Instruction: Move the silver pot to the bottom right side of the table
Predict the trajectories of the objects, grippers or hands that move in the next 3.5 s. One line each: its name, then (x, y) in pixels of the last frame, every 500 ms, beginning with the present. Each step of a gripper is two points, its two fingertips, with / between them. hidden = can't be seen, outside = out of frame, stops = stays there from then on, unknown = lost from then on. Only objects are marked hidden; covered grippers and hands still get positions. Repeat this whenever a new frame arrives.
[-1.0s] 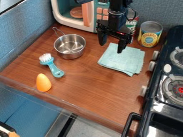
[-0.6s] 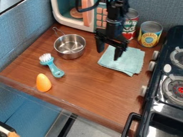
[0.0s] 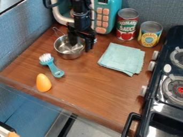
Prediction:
silver pot: (69, 46) (69, 46) (66, 47) (71, 55) (79, 68) (88, 81) (90, 87) (92, 93)
black robot gripper: (73, 45)/(87, 52) (70, 51)/(80, 55) (74, 53)/(79, 55) (80, 61)/(83, 64) (87, 75)/(91, 77) (95, 89)/(98, 91) (96, 96)/(104, 101) (95, 101)/(110, 111)

